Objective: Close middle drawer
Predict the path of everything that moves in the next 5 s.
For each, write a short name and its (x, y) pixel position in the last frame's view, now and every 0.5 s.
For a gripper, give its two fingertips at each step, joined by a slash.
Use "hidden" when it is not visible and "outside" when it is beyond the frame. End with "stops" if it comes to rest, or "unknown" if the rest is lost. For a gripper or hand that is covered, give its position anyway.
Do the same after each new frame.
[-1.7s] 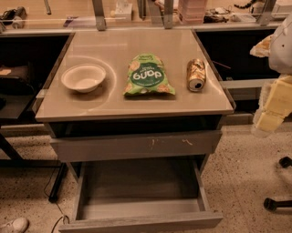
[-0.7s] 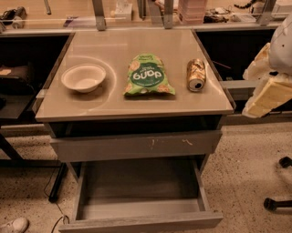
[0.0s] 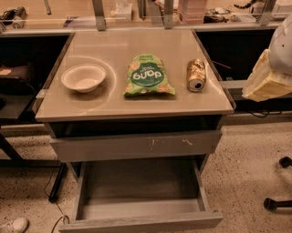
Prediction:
gripper: (244, 96)/(243, 92) (243, 118)/(243, 112) (235, 159)/(235, 154) (227, 198)/(226, 194) (221, 211)/(221, 206) (207, 226)/(207, 221) (193, 231)/(193, 231) (185, 231)/(185, 231) (175, 231)/(175, 231) (167, 231)/(167, 230) (164, 231)/(165, 228)

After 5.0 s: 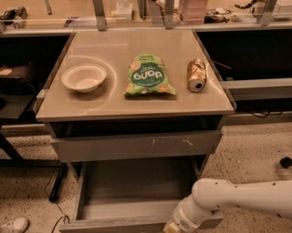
grey wooden drawer: (141, 191) (141, 191) (141, 191) (140, 187) (140, 180) (140, 175) stops
gripper: (164, 231)/(165, 228) (164, 231)/(165, 228) (164, 231)/(167, 226) (162, 231)/(170, 219) (161, 231)/(173, 217) (162, 231)/(172, 218) (164, 229)/(168, 219) (164, 220)/(165, 216) (164, 213)/(165, 209) (164, 209)/(165, 206) (163, 209)/(165, 206)

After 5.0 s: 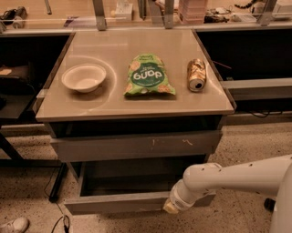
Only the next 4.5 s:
grey wooden drawer: (140, 174) (139, 169) (139, 165) (139, 162) (139, 161) (139, 161) (139, 159) (139, 157) (139, 156) (138, 154)
gripper: (163, 209)/(165, 206) (161, 224)/(171, 196) (161, 225)/(172, 194) (162, 220)/(170, 196) (159, 209)/(165, 194) (155, 196)/(157, 189) (151, 188)/(153, 185) (149, 186)/(151, 182) (148, 192)/(153, 179) (146, 202)/(157, 173)

